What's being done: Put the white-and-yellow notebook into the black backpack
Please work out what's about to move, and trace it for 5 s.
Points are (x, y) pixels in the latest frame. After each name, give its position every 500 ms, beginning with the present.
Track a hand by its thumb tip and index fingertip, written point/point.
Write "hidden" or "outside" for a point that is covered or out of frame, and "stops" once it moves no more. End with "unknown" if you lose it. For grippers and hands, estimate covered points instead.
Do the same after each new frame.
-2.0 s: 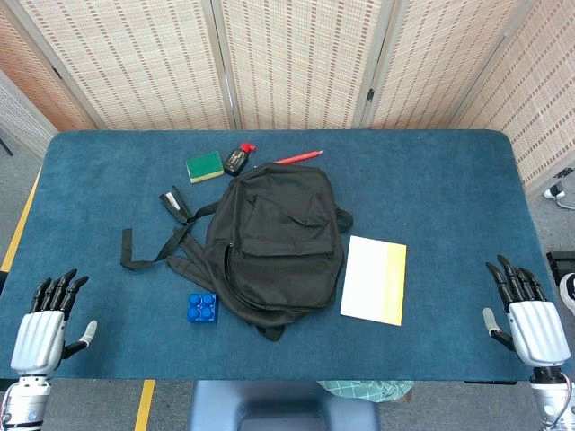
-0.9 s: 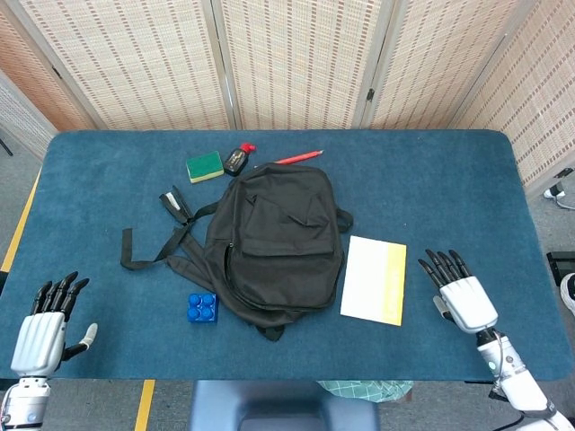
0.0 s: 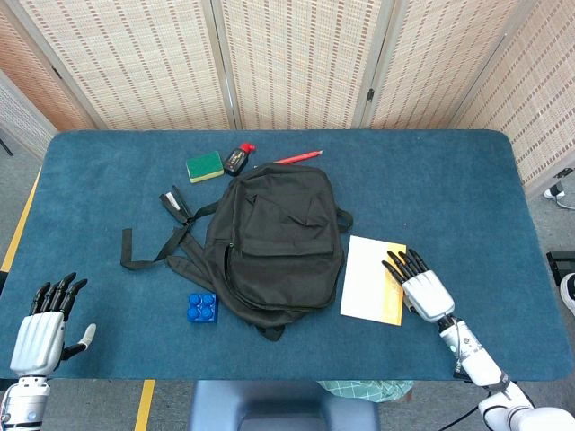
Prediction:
white-and-yellow notebook: (374, 280) (367, 277) (360, 273) (358, 270) (358, 270) (361, 268) (375, 258) (395, 218) (411, 216) (411, 221) (413, 223)
left robot hand: (93, 325)/(86, 280) (93, 325)/(85, 281) (92, 325)/(85, 281) (92, 327)/(84, 282) (94, 325)/(88, 280) (96, 324)/(90, 278) (118, 308)/(119, 263) (181, 299)/(195, 262) (239, 310)/(259, 277) (250, 300)/(266, 270) (251, 290)/(258, 268)
right robot hand: (404, 296)/(382, 261) (396, 294)/(375, 259) (385, 289)/(362, 253) (376, 290)/(350, 254) (374, 289)/(364, 269) (378, 286)/(374, 275) (390, 273)/(386, 260) (421, 251)/(418, 233) (437, 249)/(434, 232) (436, 252)/(433, 235) (439, 255)/(437, 238)

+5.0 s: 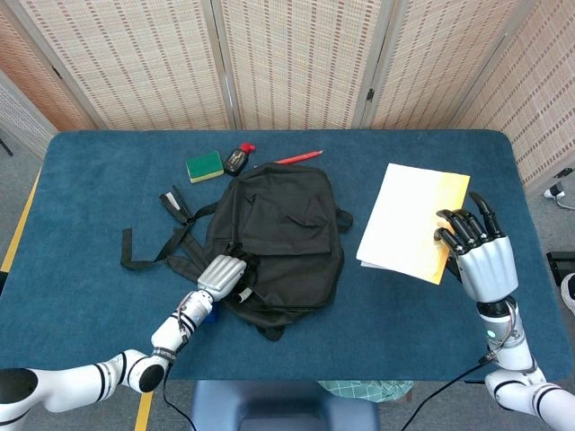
white-and-yellow notebook: (413, 223) (415, 228) (372, 271) (326, 303) (288, 293) (273, 277) (273, 267) (272, 261) (274, 257) (282, 254) (287, 258)
left robot hand: (251, 290)/(258, 268) (252, 273)/(257, 252) (245, 233)/(245, 215) (248, 203)/(245, 190) (249, 199)/(246, 189) (247, 198)/(244, 188) (247, 199)/(244, 187) (244, 199)/(241, 186) stops
right robot hand: (439, 255)/(437, 238) (446, 264)/(442, 245) (409, 304)/(404, 286) (361, 324)/(356, 309) (320, 310)/(315, 295) (301, 291)/(296, 279) (296, 282)/(291, 270) (291, 276)/(282, 256) (291, 273)/(281, 249) (298, 271)/(285, 239) (306, 271)/(283, 233)

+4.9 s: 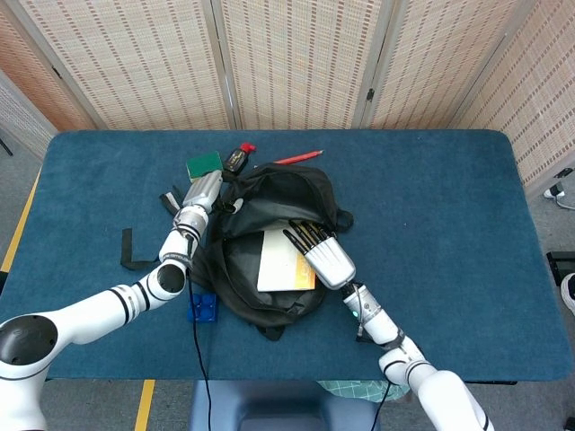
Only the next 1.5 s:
left robot hand: (242, 200)/(240, 187) (243, 203)/(242, 189) (243, 207)/(243, 186) (235, 210)/(235, 181)
right robot hand: (305, 269)/(283, 231) (311, 277)/(282, 242) (324, 290)/(294, 254) (349, 306)/(320, 268)

